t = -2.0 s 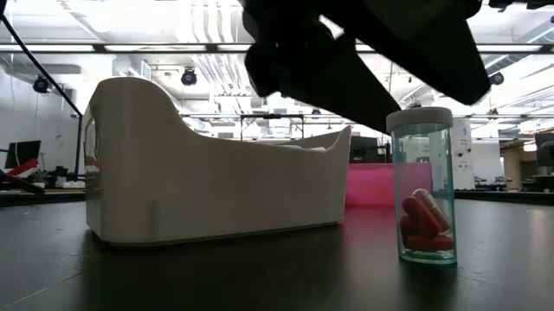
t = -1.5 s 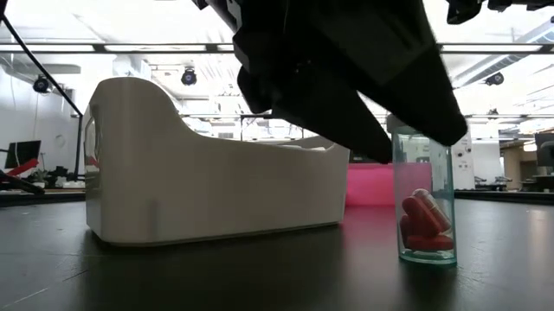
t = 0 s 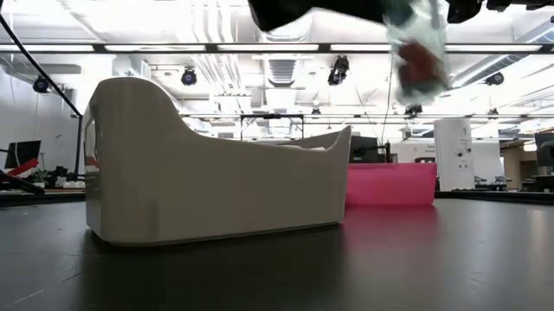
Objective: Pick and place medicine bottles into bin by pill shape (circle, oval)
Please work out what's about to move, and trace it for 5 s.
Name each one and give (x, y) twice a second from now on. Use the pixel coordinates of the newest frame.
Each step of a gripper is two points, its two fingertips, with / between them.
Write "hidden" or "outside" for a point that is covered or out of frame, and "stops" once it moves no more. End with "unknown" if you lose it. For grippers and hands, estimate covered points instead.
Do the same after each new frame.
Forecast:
clear pill bottle with red oval capsules: (416, 36) (343, 63) (269, 90) (243, 158) hidden hidden hidden hidden hidden hidden hidden
left gripper: (402, 17)/(426, 0) (336, 45)/(354, 32) (270, 73)/(282, 65) (245, 134)/(255, 131) (249, 154)/(258, 153) (248, 155)/(256, 154) (244, 155)/(255, 154) (260, 129)/(275, 124) (276, 103)/(294, 93) (283, 114)/(297, 107) (287, 135)/(295, 132)

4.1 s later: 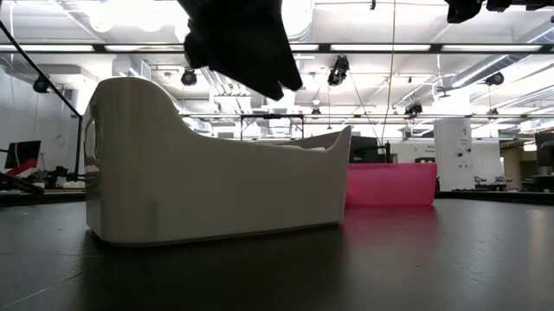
left gripper: (280, 98)/(298, 87) (284, 118)/(296, 112) (287, 139)/(295, 137) (297, 100)/(302, 97) (307, 45)/(312, 41) (263, 15)/(267, 13) (212, 13)/(215, 12) (177, 39)/(179, 36) (156, 50)/(158, 46) (146, 60)/(147, 56) (140, 67)/(141, 62)
right gripper: outside outside outside outside outside outside (409, 22)/(413, 15) (414, 30)/(417, 24) (433, 29)/(437, 21) (431, 41)/(435, 32) (428, 58)/(433, 48)

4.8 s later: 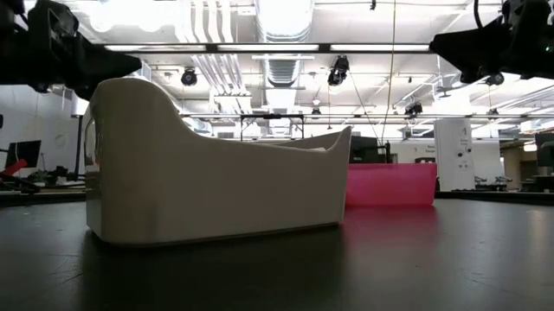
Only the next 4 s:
right gripper: (429, 48)/(435, 38) (426, 72)/(431, 62) (424, 92)/(429, 81) (425, 89)/(431, 79) stops

